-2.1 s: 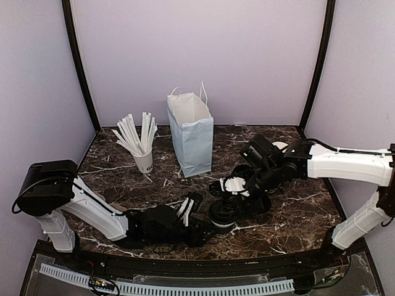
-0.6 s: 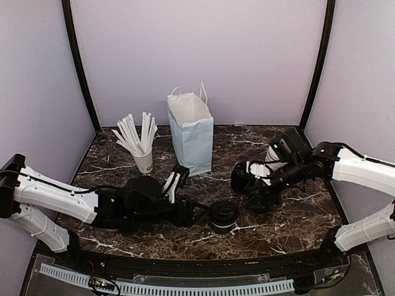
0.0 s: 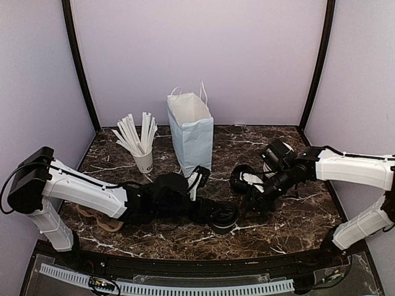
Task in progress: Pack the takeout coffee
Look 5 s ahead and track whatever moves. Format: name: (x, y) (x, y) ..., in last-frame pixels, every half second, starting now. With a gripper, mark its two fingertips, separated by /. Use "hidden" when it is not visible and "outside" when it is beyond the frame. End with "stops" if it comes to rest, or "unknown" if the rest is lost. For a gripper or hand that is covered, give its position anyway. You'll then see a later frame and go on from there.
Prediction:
black lidded coffee cup: (223, 217) (223, 217) (223, 217) (223, 217) (222, 217) (221, 217) (224, 218) (224, 218) (231, 214) (230, 213) (228, 212)
robot's left gripper: (210, 204)/(223, 209) (212, 207)/(224, 210) (212, 209)/(223, 212) (211, 211)/(221, 211) (210, 211)/(220, 210) (204, 200)/(217, 206) (192, 203)/(205, 209) (202, 228)/(215, 237) (199, 204)/(211, 209) (193, 203)/(205, 205) (204, 214)/(216, 212)
robot's right gripper: (242, 217)/(243, 206) (239, 213)/(240, 206) (239, 213)/(240, 209) (238, 213)/(240, 210) (237, 210)/(239, 207) (236, 200)/(238, 192) (229, 201)/(230, 191) (230, 206)/(231, 195) (238, 214)/(238, 203) (233, 211)/(236, 202) (231, 208)/(234, 201)

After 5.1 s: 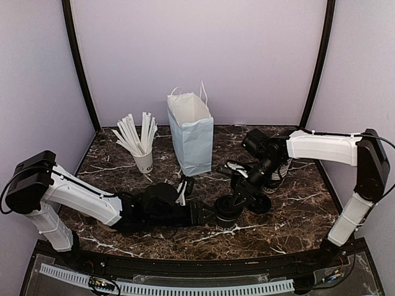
black lidded coffee cup: (228, 212) (229, 212) (230, 212) (231, 211) (231, 211) (231, 211) (231, 211) (233, 211) stops
robot's left gripper: (206, 215)/(217, 212) (210, 215)/(218, 210) (210, 213)/(217, 209) (210, 214)/(218, 210) (207, 219)/(215, 216) (205, 208)/(215, 204) (212, 211)/(220, 207) (216, 213)/(223, 209) (218, 217)/(224, 215) (216, 214)/(223, 213) (199, 200)/(209, 201)
robot's right gripper: (231, 208)/(234, 201) (232, 208)/(236, 200) (238, 200)/(241, 194) (244, 200)/(247, 197) (245, 198)/(247, 195) (247, 194)/(250, 190) (246, 196)/(249, 193) (244, 198)/(247, 196) stops

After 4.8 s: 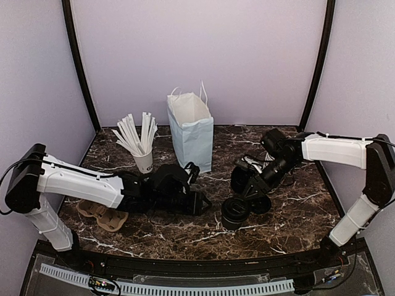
black lidded coffee cup: (235, 213) (237, 213) (237, 213) (232, 216) (225, 219) (220, 221) (220, 221) stops
robot's left gripper: (201, 205)/(211, 205) (207, 204)/(221, 207) (221, 204)/(234, 210) (203, 211)/(216, 215) (199, 208)/(212, 212) (207, 210)/(219, 212) (209, 213)/(218, 213) (208, 212)/(217, 211) (209, 212)/(217, 212) (207, 210)/(217, 210) (206, 194)/(221, 198)
robot's right gripper: (242, 199)/(245, 196) (245, 201)/(248, 196) (245, 202)/(248, 198) (235, 207)/(236, 204) (222, 208)/(222, 203) (238, 209)/(237, 200) (238, 220)/(239, 213) (235, 221)/(236, 216) (234, 222)/(236, 219) (234, 217)/(236, 211) (244, 200)/(244, 188)

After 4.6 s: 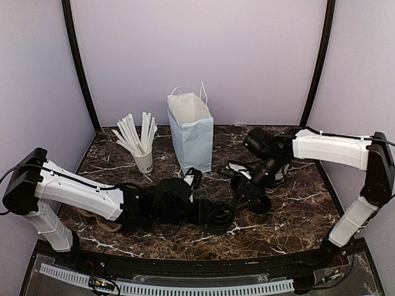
black lidded coffee cup: (219, 218) (219, 218) (219, 218) (219, 218) (219, 218) (219, 218) (218, 218) (208, 210) (188, 192) (214, 198) (239, 204)
robot's left gripper: (205, 208)/(218, 209) (208, 189)/(223, 195) (173, 158)/(200, 176) (170, 152)/(193, 166) (215, 188)/(226, 211) (219, 196)/(228, 222) (218, 200)/(226, 224) (216, 201)/(223, 221) (170, 169)/(183, 183) (181, 169)/(193, 182) (252, 185)/(261, 204)
robot's right gripper: (234, 211)/(236, 203) (255, 189)/(255, 174) (298, 149)/(309, 136) (322, 139)/(336, 139) (318, 146)/(333, 145) (317, 147)/(331, 146) stops

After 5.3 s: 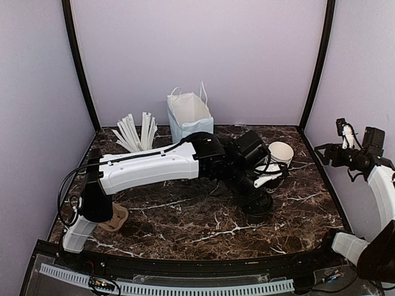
black lidded coffee cup: (257, 208) (232, 191) stops
light blue paper bag: (191, 134) (191, 134) (191, 134) (191, 134) (191, 134) (191, 134) (191, 134) (191, 134) (191, 134) (187, 137) (179, 149)
robot's left gripper: (256, 190)/(264, 210) (232, 174)/(241, 190) (233, 177)/(243, 192) (235, 174)/(246, 191) (231, 165)/(243, 185) (166, 165)/(183, 183) (118, 172)/(140, 184) (115, 174)/(137, 182) (114, 174)/(134, 179) (108, 164)/(129, 168) (96, 163)/(117, 168)
robot's right gripper: (316, 149)/(330, 148) (316, 149)/(330, 148) (316, 149)/(330, 148) (315, 149)/(329, 148) (315, 150)/(328, 149) (315, 150)/(328, 149) (285, 104)/(293, 98) (215, 114)/(225, 108) (201, 112)/(212, 107) (202, 115)/(202, 114) (198, 119)/(199, 118)

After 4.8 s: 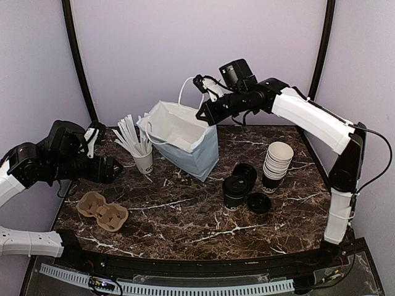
light blue paper bag: (183, 140) (174, 160) (176, 180) (182, 198) (182, 202) (181, 202) (180, 201) (182, 203) (185, 206) stops
brown cardboard cup carrier: (102, 212) (102, 212) (102, 212) (102, 211) (101, 206) (115, 207) (115, 207) (115, 207) (117, 202) (119, 196) (120, 196)
robot's left gripper: (101, 163)/(122, 168) (92, 163)/(114, 168) (92, 182)/(113, 187) (113, 214)/(121, 216) (122, 219)/(128, 220) (131, 200)/(141, 203) (129, 177)/(137, 182) (133, 193)/(136, 196) (135, 201)/(139, 205) (139, 193)/(143, 198) (131, 184)/(137, 190)
robot's right gripper: (198, 117)/(198, 116) (193, 128)/(193, 128) (189, 159)/(189, 159) (194, 166)/(194, 166) (198, 174)/(198, 174) (199, 174)/(199, 173) (199, 174)/(199, 173) (206, 177)/(206, 176) (210, 180)/(210, 180) stops

